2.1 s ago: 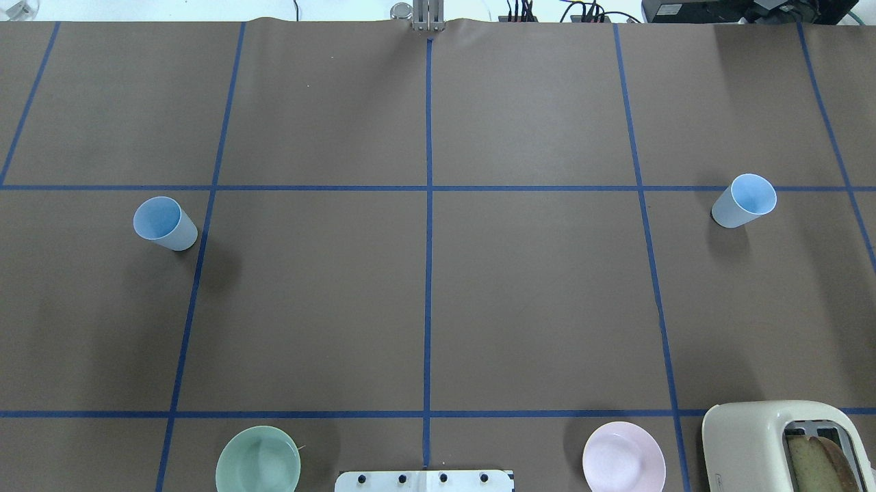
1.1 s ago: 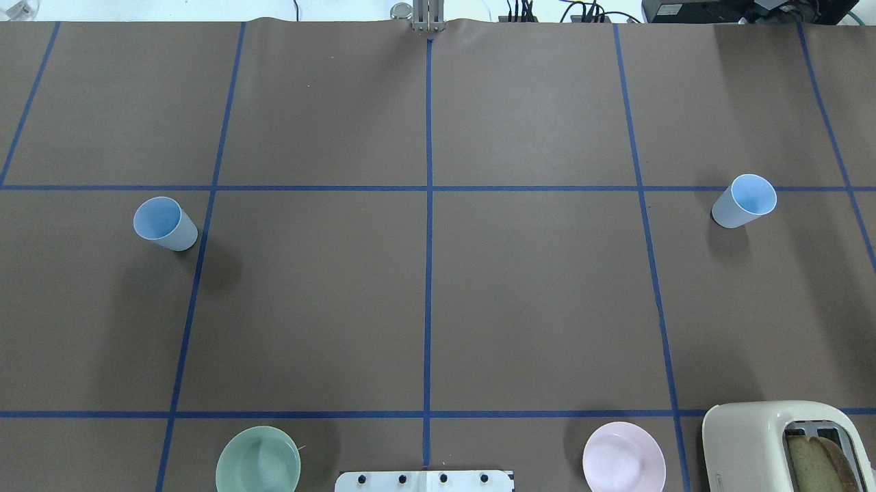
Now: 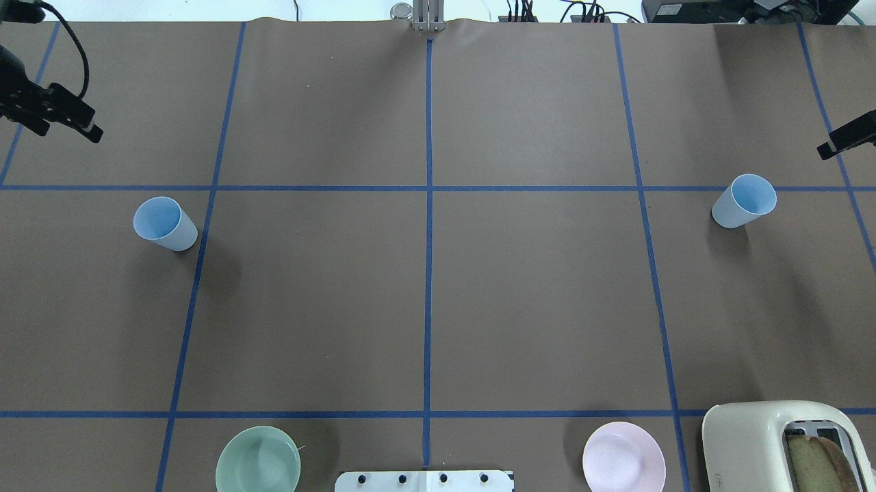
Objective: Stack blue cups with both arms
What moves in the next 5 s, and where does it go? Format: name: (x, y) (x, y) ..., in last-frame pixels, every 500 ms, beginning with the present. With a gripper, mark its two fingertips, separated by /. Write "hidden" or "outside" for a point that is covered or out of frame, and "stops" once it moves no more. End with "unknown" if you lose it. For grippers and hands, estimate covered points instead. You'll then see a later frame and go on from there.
light blue cup: (164, 223) (164, 223) (164, 223) (164, 223) (169, 222) (183, 221) (254, 200) (328, 201) (394, 207) (403, 216) (412, 225)
robot's left gripper: (46, 132)/(96, 139) (102, 184)/(150, 190) (122, 208)/(165, 213) (125, 214)/(161, 218) (144, 220)/(155, 221) (161, 219)/(162, 220) (228, 196)/(230, 196) (312, 206)/(314, 206) (373, 206)/(374, 205) (393, 212)/(394, 212) (397, 224)/(399, 224)
robot's right gripper: (823, 153)/(871, 140) (792, 166)/(837, 151) (792, 170)/(838, 154) (793, 171)/(838, 156) (792, 172)/(837, 156) (791, 173)/(836, 157) (794, 178)/(835, 162) (795, 182)/(833, 166) (783, 178)/(822, 163) (775, 176)/(814, 161) (773, 177)/(812, 162)

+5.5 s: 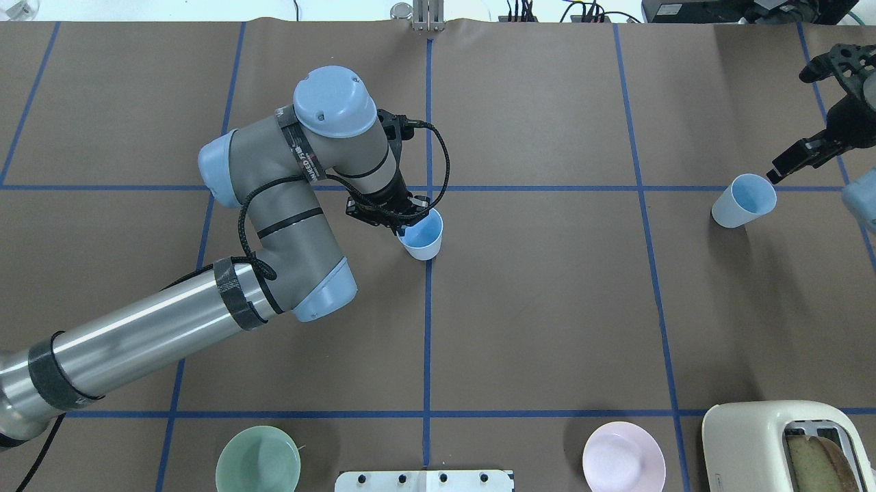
light blue cup: (745, 201) (745, 201) (745, 201) (745, 201) (745, 201) (745, 201) (745, 201) (743, 200) (731, 189) (715, 174) (688, 162)
robot's left gripper: (399, 228)/(401, 228) (404, 234)/(407, 234) (390, 227)/(423, 228) (365, 196)/(416, 195) (331, 176)/(382, 172) (323, 172)/(374, 167) (311, 166)/(361, 162) (307, 165)/(357, 161) (296, 163)/(345, 160) (265, 148)/(313, 145) (180, 114)/(226, 116)
robot's right gripper: (773, 178)/(811, 163) (772, 178)/(811, 163) (769, 178)/(807, 163) (765, 182)/(800, 168) (759, 190)/(792, 176) (752, 194)/(784, 181) (758, 195)/(771, 189) (758, 192)/(763, 190) (753, 186)/(755, 185) (744, 176)/(745, 175) (711, 153)/(713, 153)

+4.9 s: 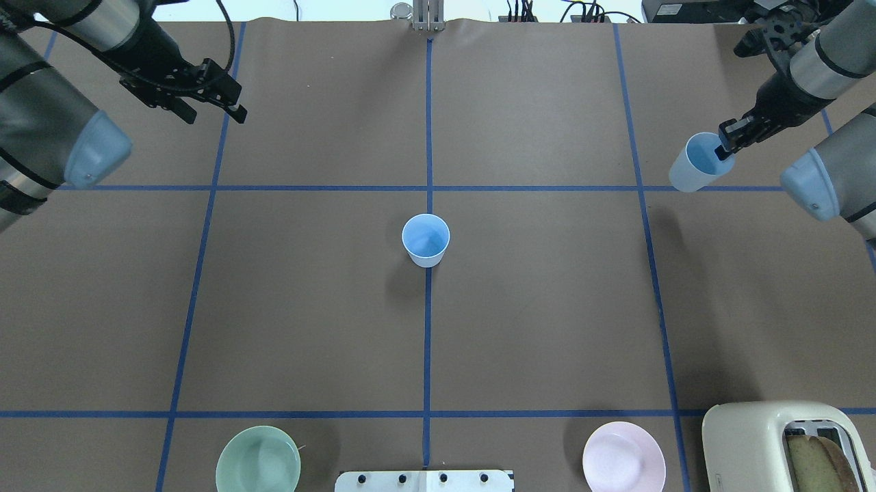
light blue cup: (701, 161) (616, 166) (534, 178) (466, 204) (445, 218) (424, 233) stops
robot's left gripper: (194, 118)/(241, 118) (97, 96)/(142, 107) (35, 116)/(77, 131) outside/(37, 153) outside/(29, 163) outside/(28, 164) outside/(28, 166) outside/(28, 166) outside/(28, 164) outside/(16, 147) outside
robot's right gripper: (718, 155)/(720, 155) (642, 156)/(644, 156) (555, 174)/(558, 174) (482, 206)/(484, 206) (450, 231)/(453, 231) (446, 230)/(449, 230) (447, 225)/(450, 225) (446, 224)/(449, 224) (442, 223)/(459, 222) (457, 197)/(510, 193) (579, 150)/(631, 142)

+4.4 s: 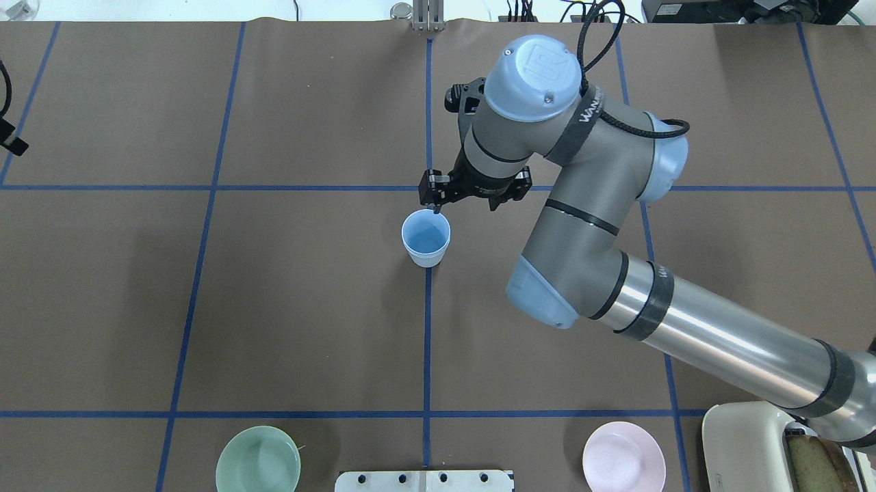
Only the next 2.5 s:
robot's left gripper: outside/(21, 152) outside outside outside outside outside
robot's right gripper: (441, 209)/(486, 206) (544, 162)/(595, 155) (678, 132)/(731, 127) (840, 152)/outside outside outside

